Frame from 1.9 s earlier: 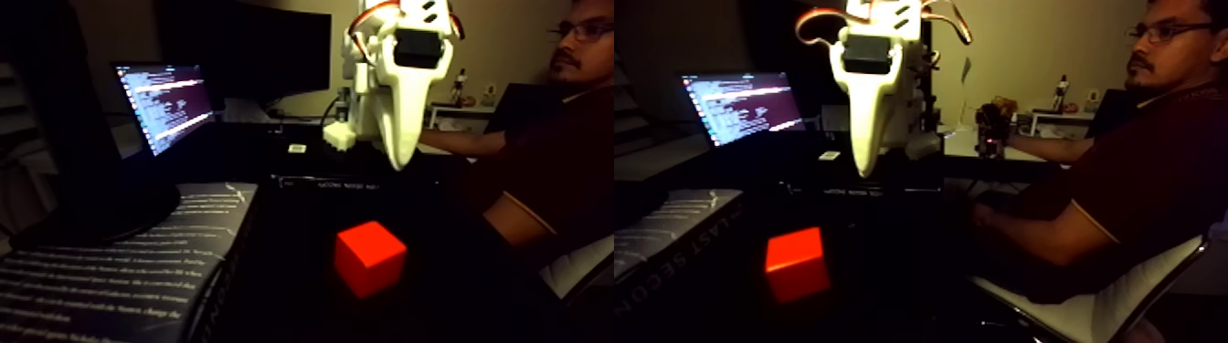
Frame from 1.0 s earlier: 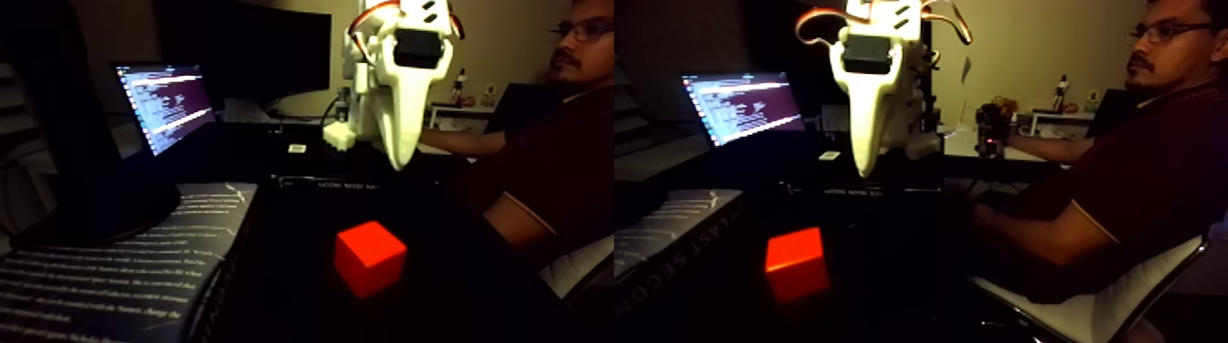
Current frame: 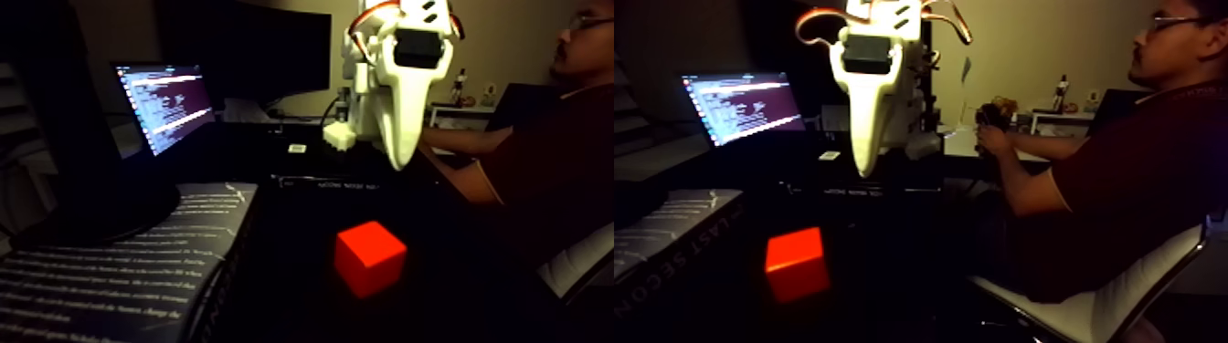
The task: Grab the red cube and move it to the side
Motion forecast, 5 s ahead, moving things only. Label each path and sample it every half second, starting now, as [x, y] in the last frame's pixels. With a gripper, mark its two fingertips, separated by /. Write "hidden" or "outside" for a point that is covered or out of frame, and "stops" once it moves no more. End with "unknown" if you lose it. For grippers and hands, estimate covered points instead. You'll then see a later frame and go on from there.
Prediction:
white robot gripper: [393, 163]/[399, 169] [393, 165]/[399, 171] [395, 153]/[401, 155] [371, 109]/[380, 107] [360, 112]/[383, 114] [358, 137]/[445, 149] [348, 160]/[477, 180] [325, 180]/[465, 202] [325, 186]/[435, 221] [330, 188]/[401, 240] [326, 211]/[395, 270]

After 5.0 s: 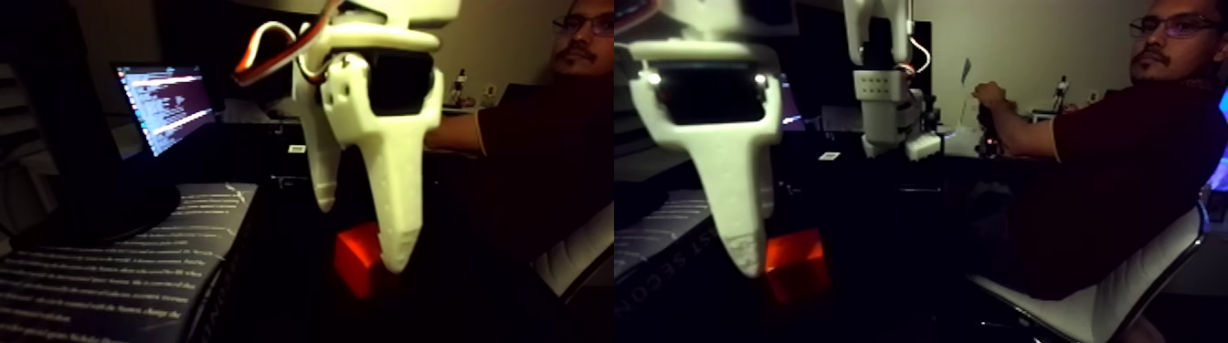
white robot gripper: [326, 211]/[395, 270] [330, 195]/[401, 247] [345, 197]/[422, 247] [345, 203]/[416, 253] [343, 215]/[414, 268] [343, 220]/[414, 274] [350, 222]/[425, 278] [353, 225]/[430, 284] [353, 229]/[430, 292] [348, 231]/[414, 292] [343, 232]/[401, 293]

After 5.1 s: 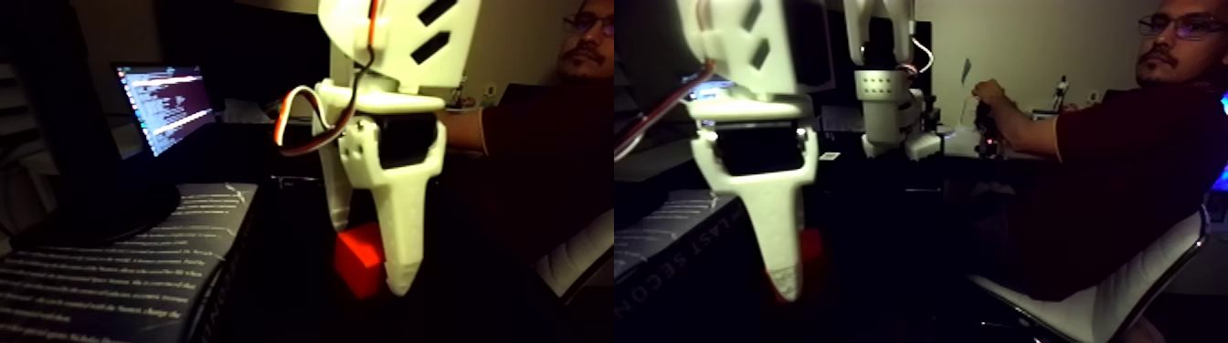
red cube: [368, 259] [359, 249] [360, 239] [361, 229] [363, 218] [238, 183] [113, 148] [148, 184] [182, 207] stops
white robot gripper: [342, 232]/[399, 293] [345, 226]/[380, 270] [347, 216]/[382, 259] [348, 206]/[385, 248] [349, 195]/[388, 238] [240, 166]/[248, 199] [130, 136]/[109, 161] [161, 174]/[149, 206] [192, 201]/[191, 237] [192, 198]/[197, 241] [232, 135]/[253, 157]

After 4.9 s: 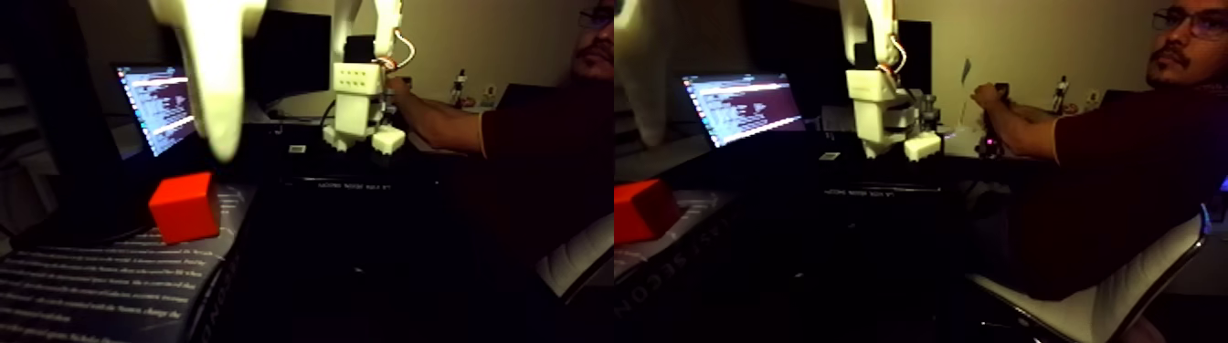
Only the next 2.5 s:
white robot gripper: [217, 138]/[224, 161] [292, 123]/[368, 140] [370, 163]/[378, 167] [375, 168]/[381, 173] stops

